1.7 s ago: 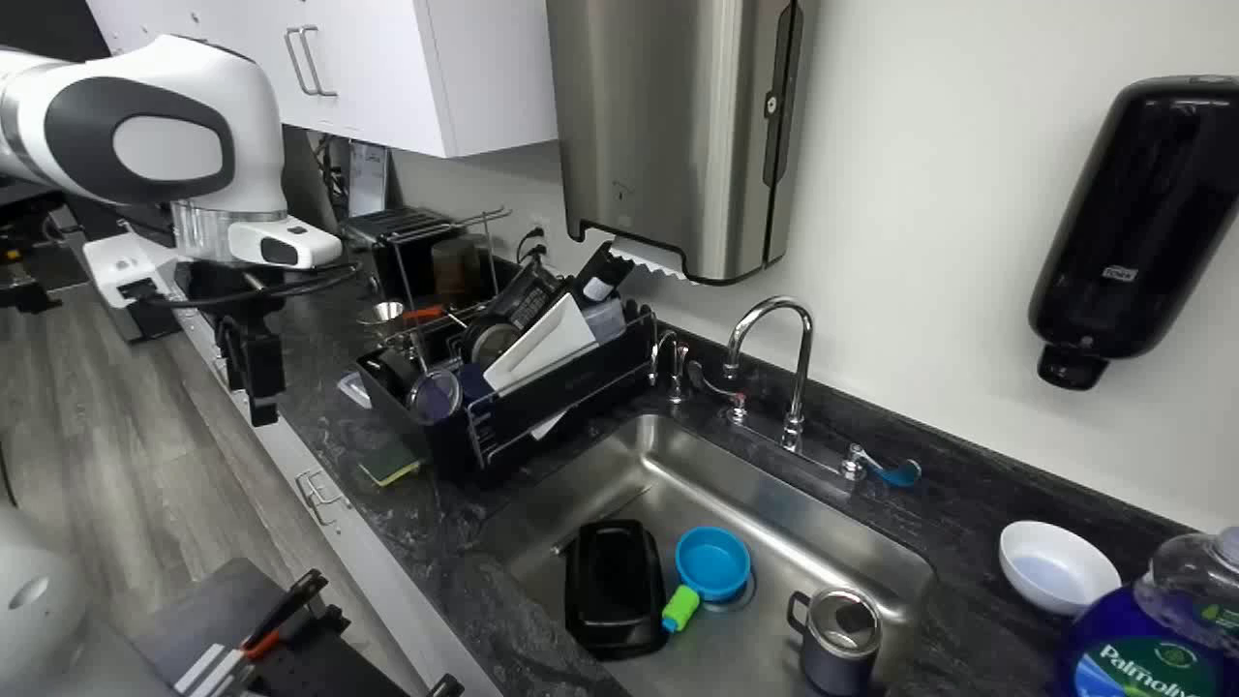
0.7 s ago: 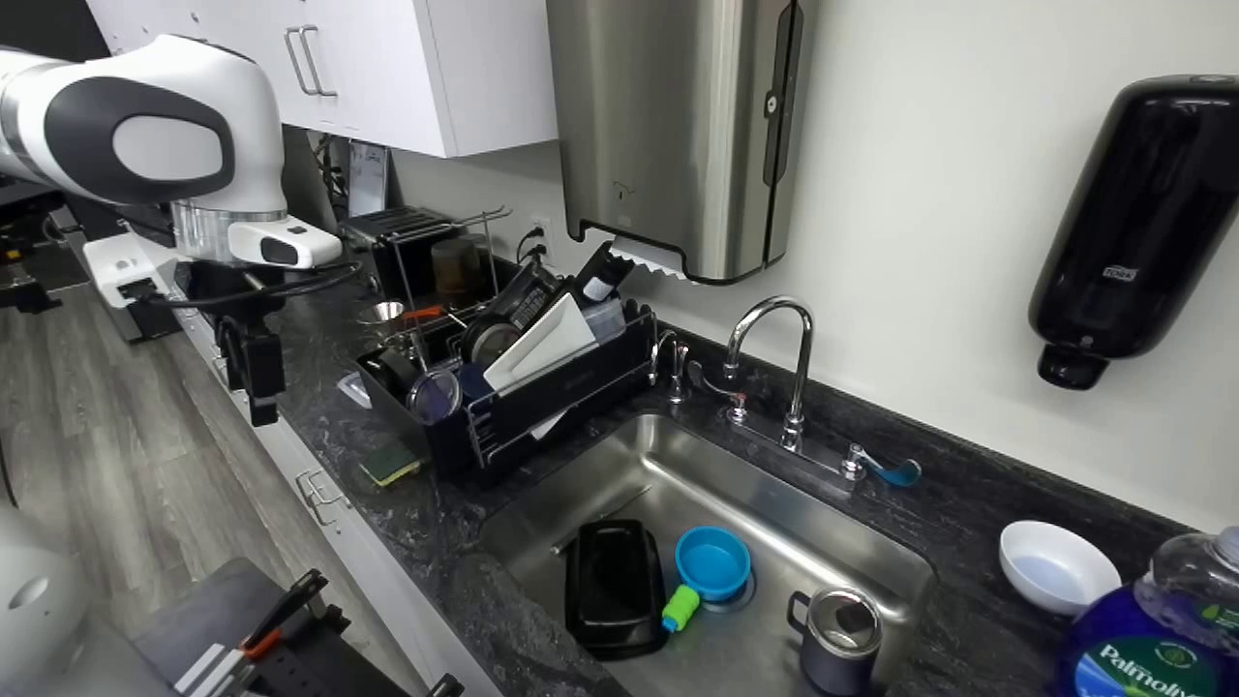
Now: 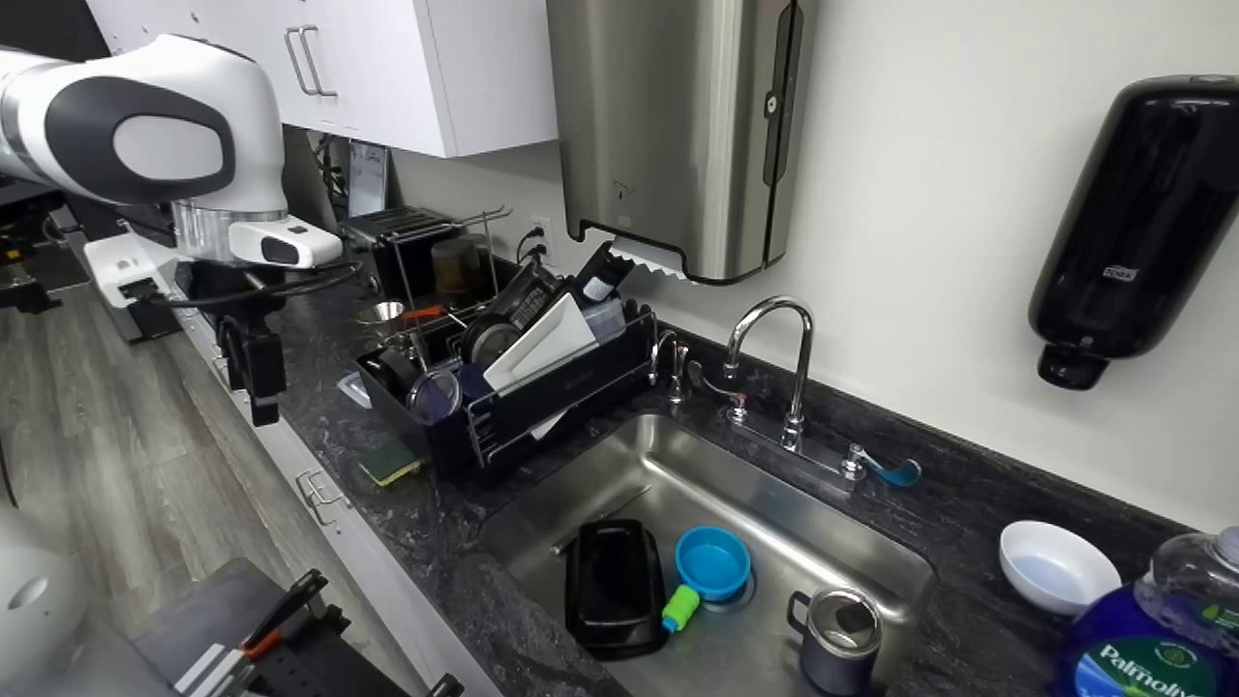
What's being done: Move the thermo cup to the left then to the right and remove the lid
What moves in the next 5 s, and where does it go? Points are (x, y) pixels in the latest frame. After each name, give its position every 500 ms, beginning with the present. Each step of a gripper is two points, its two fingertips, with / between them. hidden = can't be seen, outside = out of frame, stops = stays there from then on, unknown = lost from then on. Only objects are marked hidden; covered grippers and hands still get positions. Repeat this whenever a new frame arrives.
gripper: (273, 419)/(248, 388) (314, 417)/(282, 386) (376, 416)/(341, 384) (462, 416)/(425, 383) (534, 437)/(492, 402) (604, 460)/(560, 418) (606, 459)/(562, 417) (606, 459)/(562, 417) (605, 455)/(563, 413) (650, 410)/(619, 368) (663, 421)/(642, 376)

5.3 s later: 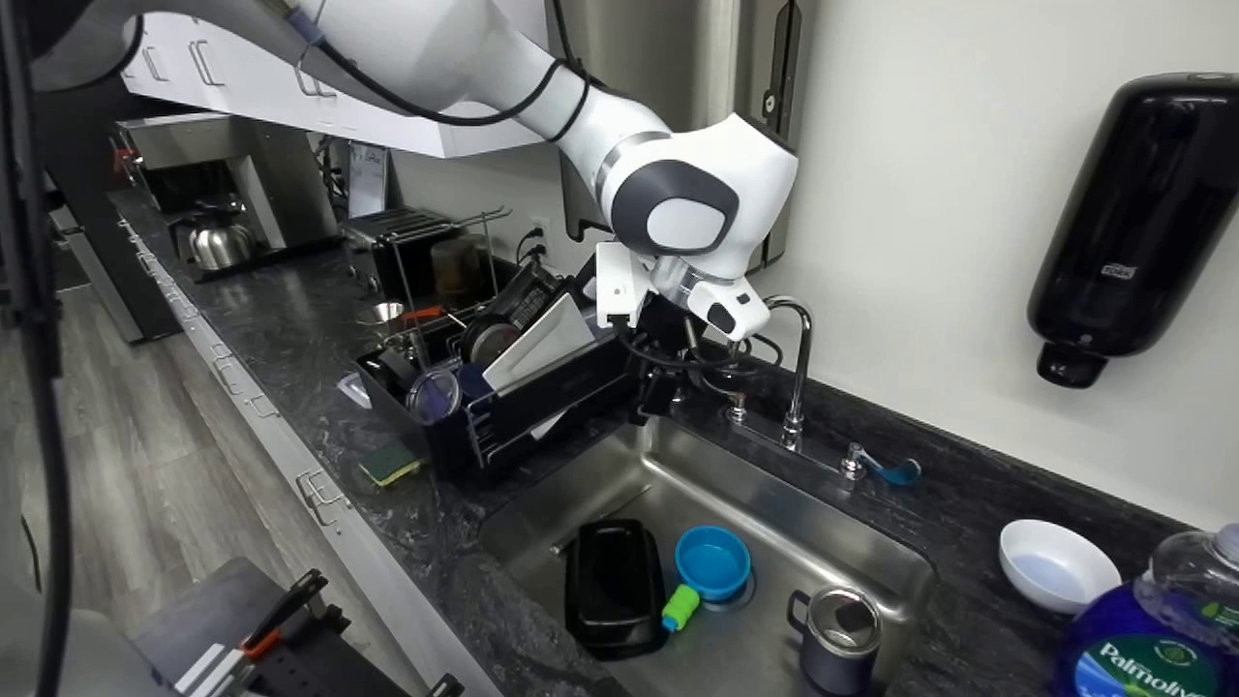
gripper: (640, 423)/(634, 376) (640, 438)/(656, 392) (675, 475)/(700, 428) (675, 473)/(700, 426) (703, 488)/(728, 439) (725, 528)/(754, 482) (741, 544)/(774, 505) (762, 559)/(795, 522) (782, 586)/(814, 549) (793, 598)/(824, 560) (792, 604)/(823, 567)

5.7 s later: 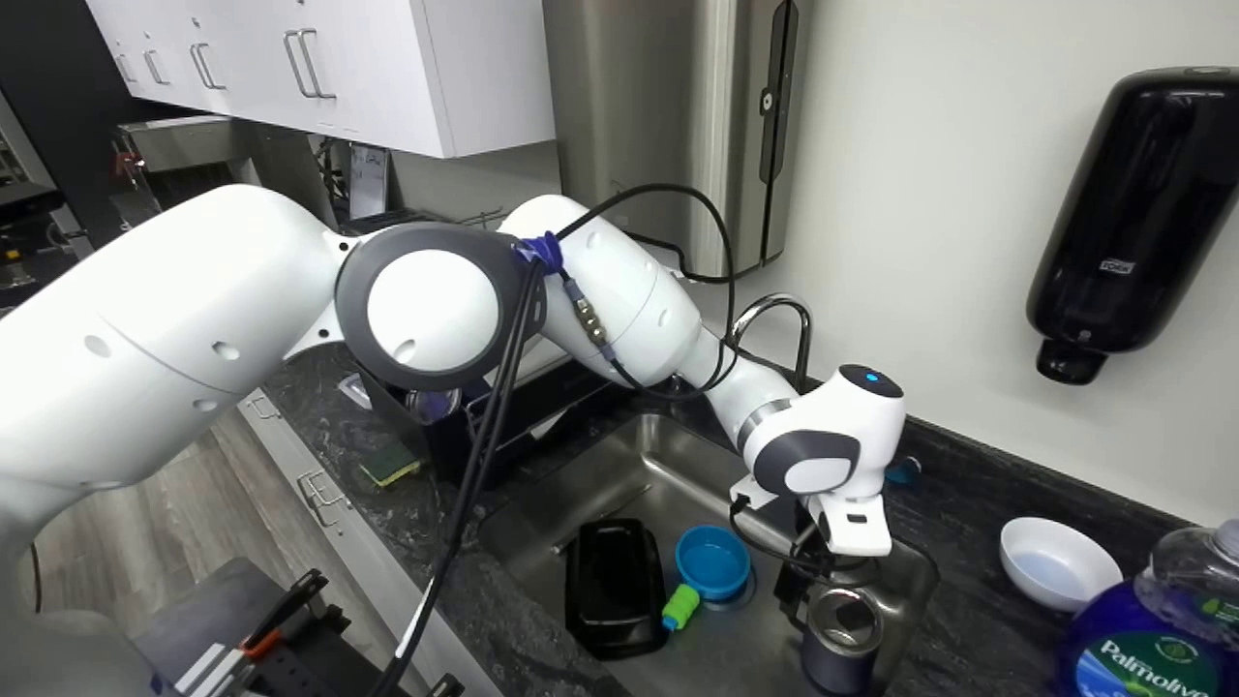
dark grey thermo cup with lid: (836, 641) (836, 641) (840, 637) (847, 628) (831, 621) (791, 607) (766, 615) (755, 637) (740, 651) (709, 635) (692, 622)
gripper: (792, 613)/(823, 576) (791, 614)/(820, 578) (802, 607)/(816, 590) (807, 601)/(813, 595) (796, 594)/(802, 588) (758, 577)/(764, 572) (733, 578)/(740, 573) (725, 600)/(733, 594) (713, 616)/(721, 610) (680, 596)/(689, 591) (661, 580)/(669, 575)

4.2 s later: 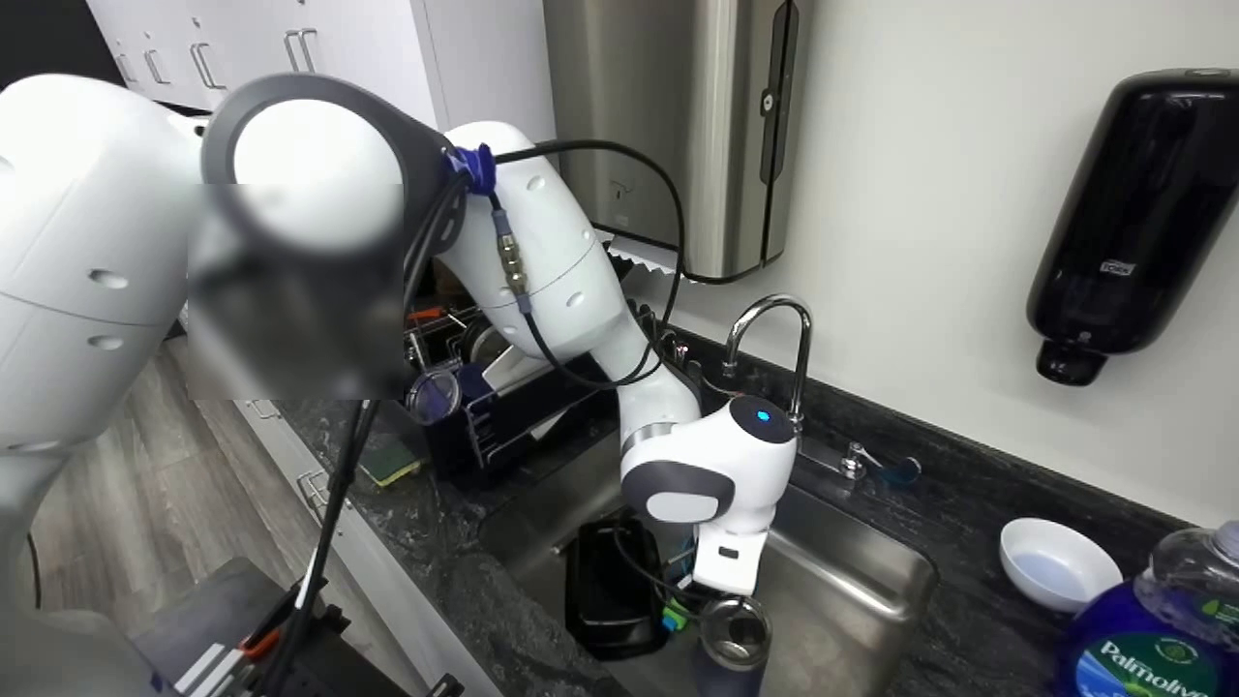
dark grey thermo cup with lid: (730, 652) (695, 623) stops
green and blue cylindrical toy: (679, 608) (667, 590) stops
gripper: (701, 613)/(710, 608) (669, 585)/(677, 580) (660, 582)/(668, 577) (660, 586)/(669, 581) (653, 589)/(678, 574) (647, 577)/(694, 547) (655, 570)/(707, 538) (682, 583)/(742, 552) (712, 557)/(764, 518) (759, 556)/(785, 501) (801, 568)/(806, 504)

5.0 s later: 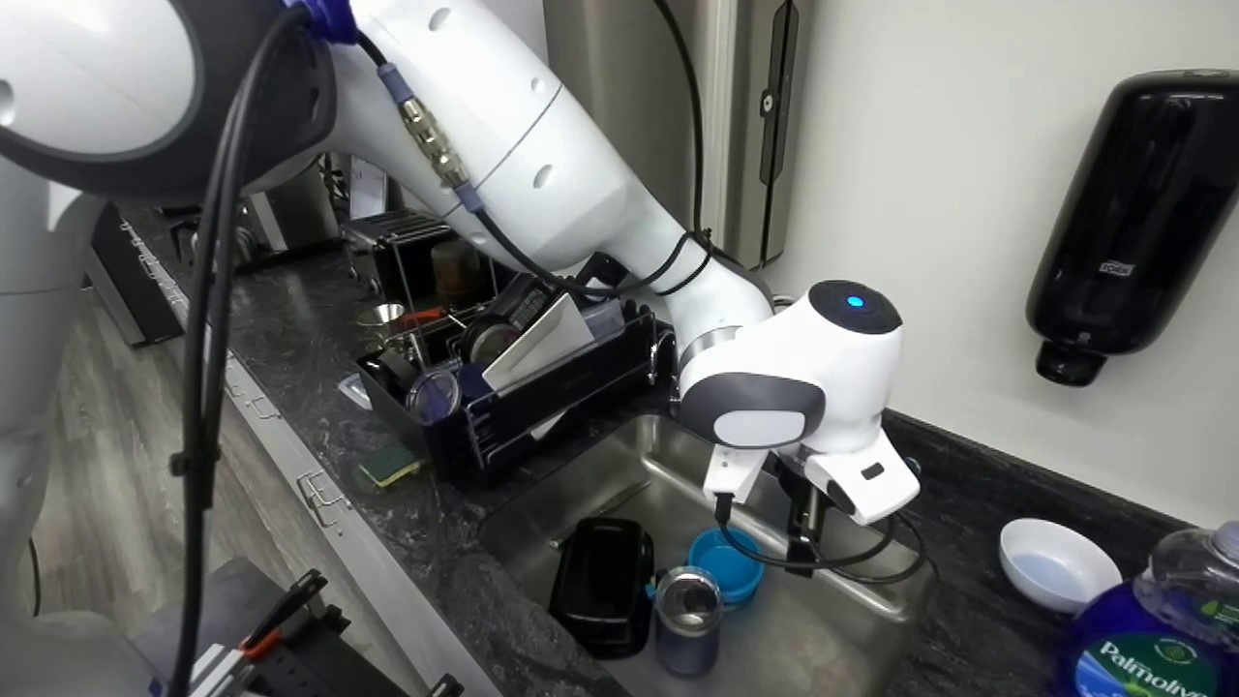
gripper: (801, 568)/(806, 504) (812, 568)/(813, 502) (886, 577)/(855, 506) (869, 559)/(816, 502) (862, 549)/(795, 508) (839, 552)/(770, 518) (803, 551)/(738, 521) (791, 566)/(729, 540) (777, 591)/(717, 565) stops

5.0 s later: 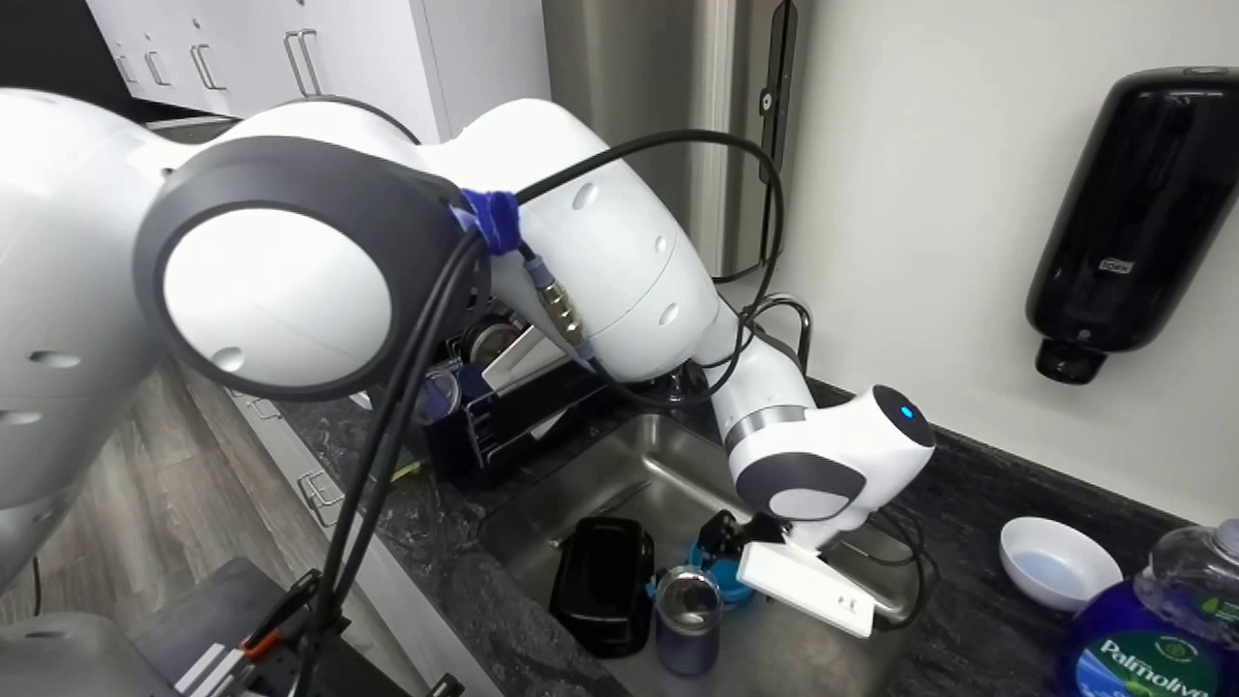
gripper: (770, 596)/(709, 570) (762, 601)/(704, 580) (760, 598)/(705, 579) (748, 604)/(696, 585) (740, 602)/(689, 582) (736, 599)/(685, 580) (727, 598)/(683, 582) (711, 597)/(693, 591) (705, 596)/(701, 594) (721, 593)/(716, 591) (723, 587)/(718, 585)

